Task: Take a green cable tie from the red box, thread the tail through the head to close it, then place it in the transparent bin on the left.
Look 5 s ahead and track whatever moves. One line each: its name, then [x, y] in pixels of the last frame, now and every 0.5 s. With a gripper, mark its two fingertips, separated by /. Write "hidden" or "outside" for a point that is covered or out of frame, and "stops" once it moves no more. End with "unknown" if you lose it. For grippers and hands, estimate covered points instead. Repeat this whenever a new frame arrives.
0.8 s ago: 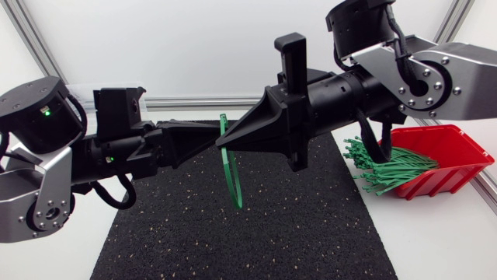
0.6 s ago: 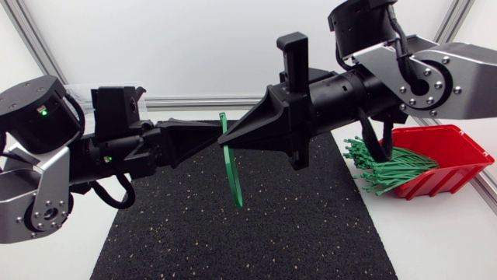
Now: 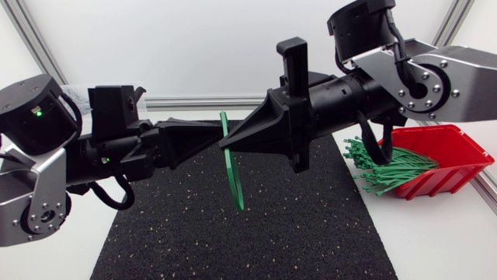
green cable tie: [232, 163] [232, 165] [233, 165] [234, 166] [232, 166] [234, 169] [239, 174] [240, 175] [246, 184] [243, 179] [243, 191]
robot's left gripper: [230, 131]/[230, 131] [230, 134]/[230, 134] [231, 134]/[232, 134] [233, 135]/[233, 135] [228, 139]/[228, 139] [233, 138]/[233, 139] [237, 143]/[237, 143] [237, 148]/[237, 148] [245, 160]/[245, 160] [237, 156]/[237, 157] [240, 171]/[240, 171]
robot's right gripper: [217, 146]/[217, 146] [217, 148]/[217, 148] [217, 148]/[217, 148] [217, 148]/[217, 148] [217, 150]/[217, 150] [218, 151]/[218, 151] [220, 150]/[220, 150] [227, 152]/[227, 152] [228, 153]/[229, 154] [236, 130]/[242, 152] [228, 138]/[234, 159]

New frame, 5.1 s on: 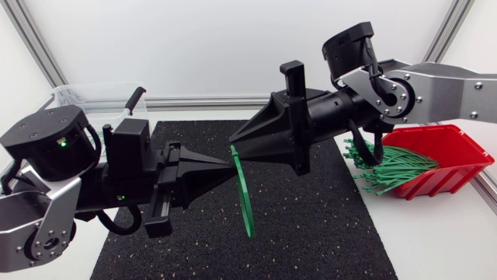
green cable tie: [243, 193] [248, 198] [248, 198] [236, 192] [180, 139] [102, 75] [93, 107] [96, 146] stops
robot's left gripper: [240, 171]/[240, 172] [243, 174]/[243, 175] [245, 183]/[246, 183] [240, 177]/[240, 177] [182, 147]/[182, 147] [70, 48]/[70, 48] [85, 106]/[93, 105] [70, 97]/[102, 94] [70, 117]/[108, 116] [64, 144]/[105, 144] [58, 162]/[101, 162]
robot's right gripper: [227, 140]/[233, 158] [227, 149]/[227, 151] [226, 153]/[226, 153] [229, 129]/[237, 149] [264, 149]/[292, 164] [302, 142]/[335, 144] [310, 156]/[345, 156] [333, 148]/[369, 147] [382, 142]/[423, 142] [397, 151]/[441, 150] [394, 161]/[440, 160]

